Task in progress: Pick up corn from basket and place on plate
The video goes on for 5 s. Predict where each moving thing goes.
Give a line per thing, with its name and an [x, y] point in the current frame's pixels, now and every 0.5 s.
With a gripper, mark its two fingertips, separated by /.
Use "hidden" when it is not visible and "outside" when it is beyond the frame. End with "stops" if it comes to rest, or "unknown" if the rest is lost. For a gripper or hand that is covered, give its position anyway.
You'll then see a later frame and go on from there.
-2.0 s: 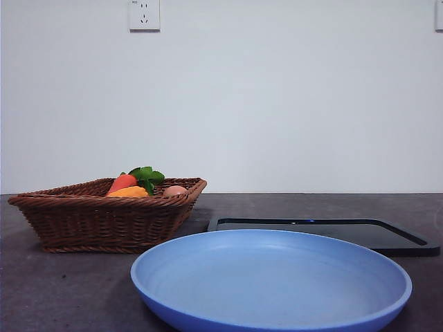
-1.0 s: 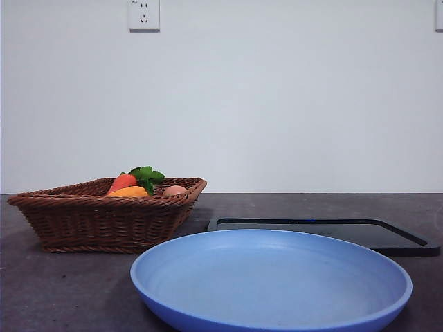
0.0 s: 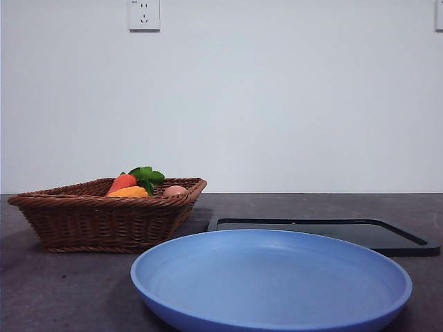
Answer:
blue plate: [271, 284] [271, 284] [271, 284] [271, 284] [275, 279] [285, 263] [298, 119] [298, 95] [306, 114] [269, 160] [248, 187]
orange corn cob: [126, 199] [126, 199] [126, 199] [126, 199] [126, 199] [126, 199] [126, 199] [124, 196] [120, 159] [169, 99] [231, 152]
left gripper: outside outside outside outside outside [1, 88]/[15, 73] [67, 142]/[115, 131] [99, 202]/[144, 198] [98, 161]/[138, 165] [146, 106]/[192, 105] [206, 161]/[256, 163]
right gripper: outside outside [411, 108]/[437, 138] [368, 195]/[400, 218] [351, 243]/[376, 253] [359, 232]/[369, 237] [375, 110]/[384, 117] [381, 90]/[390, 97] [385, 101]/[393, 107] [347, 150]/[356, 155] [328, 171]/[336, 176]

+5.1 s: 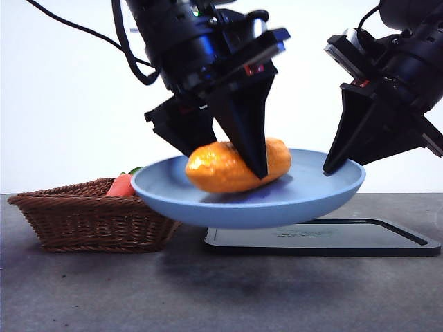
blue plate: [248, 188] [248, 191] [246, 175] [266, 170] [273, 196] [307, 221] stops
orange corn cob: [238, 165] [231, 178] [267, 161] [283, 163] [282, 191] [316, 215] stops
left gripper: [213, 174]/[262, 177] [207, 182]/[263, 184] [206, 103]/[255, 75] outside outside outside outside outside outside outside outside
right gripper: [327, 171]/[336, 176] [327, 171]/[336, 176] [329, 167]/[337, 172] [339, 163]/[347, 167] [334, 190]/[341, 193] [369, 216]/[376, 219] [376, 182]/[401, 195] [419, 45]/[436, 58] outside outside outside

